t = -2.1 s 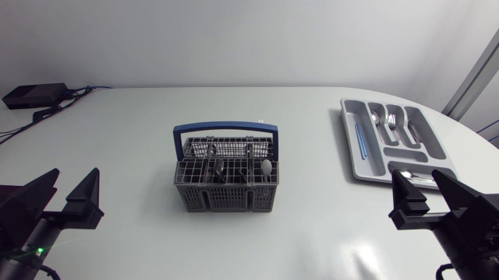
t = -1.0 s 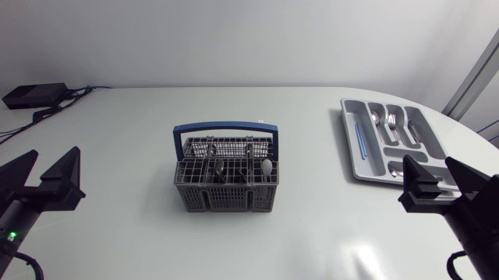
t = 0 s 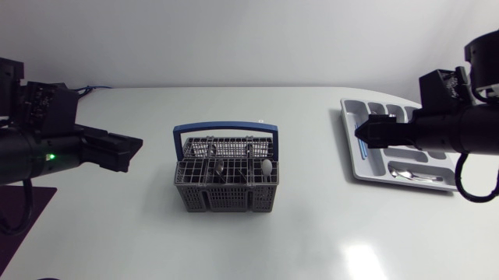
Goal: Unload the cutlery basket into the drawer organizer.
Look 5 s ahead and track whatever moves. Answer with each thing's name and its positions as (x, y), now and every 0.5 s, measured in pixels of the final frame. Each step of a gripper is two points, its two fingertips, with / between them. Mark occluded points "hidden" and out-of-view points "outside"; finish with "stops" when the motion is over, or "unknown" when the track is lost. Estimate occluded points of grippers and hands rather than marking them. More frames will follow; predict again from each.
metal spoon: (266, 178) (266, 178) (266, 178) (266, 178) (266, 178) (267, 171) (270, 161) (278, 147) (341, 137) (410, 148) (423, 161)
robot's left gripper: (109, 140)/(146, 150) (142, 156)/(176, 171) (162, 163)/(193, 182) (168, 159)/(198, 178) (171, 161)/(201, 180) (171, 163)/(201, 182) (172, 165)/(201, 184) (173, 165)/(202, 185) (174, 165)/(203, 186) (175, 166)/(204, 187) (177, 169)/(206, 191)
robot's right gripper: (352, 135)/(389, 136) (296, 167)/(329, 161) (277, 168)/(300, 163) (266, 171)/(280, 168) (261, 170)/(269, 168) (264, 165)/(265, 165) (268, 153)/(268, 153) (269, 140)/(270, 139) (346, 117)/(346, 117) (418, 140)/(419, 140) (434, 158)/(434, 158)

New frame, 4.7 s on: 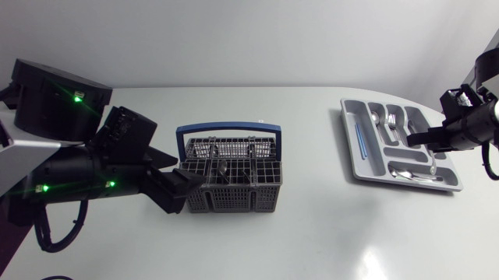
metal spoon: (430, 156) (419, 164) (407, 173) (412, 177) stops
robot's left gripper: (177, 167)/(206, 189) (177, 169)/(206, 191) (177, 169)/(206, 191) (177, 169)/(206, 190) (172, 172)/(200, 195) (168, 179)/(193, 206) (174, 178)/(199, 204) (173, 182)/(197, 207) stops
robot's right gripper: (428, 149)/(428, 149) (430, 163)/(431, 163) (400, 163)/(427, 160) (363, 139)/(397, 135) (298, 163)/(331, 146) (264, 175)/(292, 155) (245, 182)/(263, 165) (242, 178)/(253, 167) (246, 172)/(250, 168) (246, 168)/(247, 167) (248, 152)/(248, 152)

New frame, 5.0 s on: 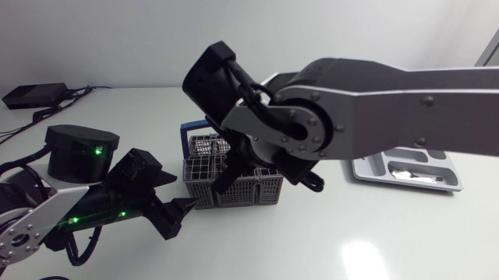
metal spoon: hidden hidden hidden (371, 137) (422, 150) (439, 169) (424, 178) (418, 177) stops
robot's left gripper: (176, 184)/(199, 208) (177, 185)/(199, 210) (179, 181)/(202, 206) (182, 181)/(205, 207) (183, 184)/(206, 210) (183, 186)/(206, 212) (184, 188)/(207, 216) (186, 189)/(209, 217) (190, 171)/(218, 197) (181, 141)/(217, 163) (186, 146)/(220, 166)
robot's right gripper: (248, 152)/(248, 152) (256, 134)/(256, 134) (302, 110)/(302, 110) (381, 121)/(382, 121) (434, 129)/(435, 129) (457, 143)/(457, 143) (446, 160)/(447, 159) (421, 156)/(438, 135) (386, 153)/(413, 127) (354, 162)/(380, 136) (326, 172)/(353, 145)

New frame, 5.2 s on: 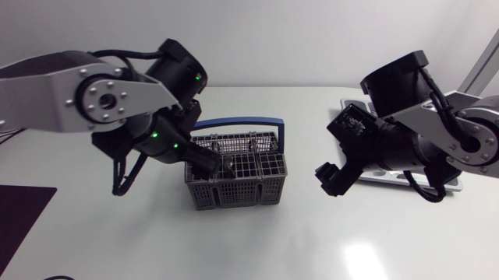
metal spoon: (230, 173) (230, 173) (230, 173) (230, 173) (230, 173) (230, 173) (230, 173) (230, 172) (230, 171) (228, 165) (226, 159)
robot's left gripper: (170, 155)/(206, 172) (175, 155)/(212, 169) (191, 169)/(232, 167) (201, 191)/(240, 169) (210, 190)/(239, 172) (220, 179)/(233, 171) (229, 174)/(236, 169) (232, 176)/(233, 175) (231, 173)/(232, 173) (231, 161)/(231, 161) (228, 154)/(228, 154)
robot's right gripper: (316, 175)/(342, 148) (305, 182)/(330, 154) (301, 184)/(326, 155) (301, 186)/(326, 157) (299, 191)/(324, 163) (299, 193)/(324, 165) (299, 194)/(323, 166) (300, 197)/(324, 169) (301, 198)/(325, 170) (301, 199)/(325, 171) (298, 196)/(323, 167)

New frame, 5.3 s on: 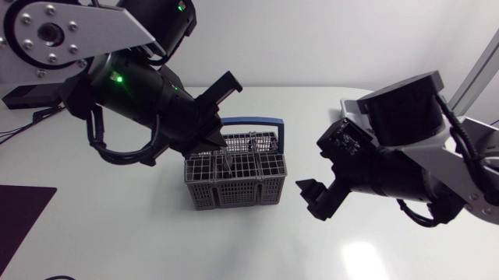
metal spoon: (225, 155) (234, 155) (250, 161) (259, 165) (261, 166) (263, 168) (299, 165) (356, 158) (385, 158) (409, 160) (411, 168)
robot's left gripper: (225, 152)/(225, 152) (229, 150)/(230, 149) (250, 159)/(250, 159) (257, 160)/(257, 159) (258, 160)/(259, 159) (250, 167)/(267, 151) (227, 147)/(258, 110) (208, 150)/(242, 121) (197, 154)/(234, 140) (188, 152)/(224, 150) (183, 154)/(218, 161)
robot's right gripper: (296, 187)/(322, 156) (291, 188)/(318, 155) (271, 191)/(294, 157) (257, 187)/(270, 168) (256, 175)/(258, 171) (258, 174)/(258, 174) (290, 173)/(290, 173) (346, 165)/(346, 165) (376, 163)/(376, 163) (405, 166)/(405, 166) (420, 172)/(421, 170)

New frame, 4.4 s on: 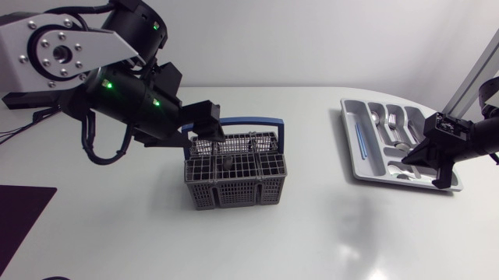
metal spoon: (409, 159) (411, 166) (412, 173) stops
robot's left gripper: (190, 151)/(226, 147) (184, 153)/(219, 158) (181, 160)/(214, 171) (178, 170)/(209, 185) (178, 174)/(208, 192) (179, 176)/(208, 196) (179, 180)/(208, 199) (177, 180)/(206, 199) (176, 179)/(205, 197) stops
robot's right gripper: (401, 165)/(401, 165) (420, 169)/(420, 168) (422, 174)/(424, 161) (376, 158)/(385, 133) (298, 160)/(318, 137) (262, 157)/(291, 144) (227, 160)/(258, 154) (224, 160)/(244, 157) (223, 166)/(239, 163) (223, 164)/(237, 162) (221, 167)/(230, 165)

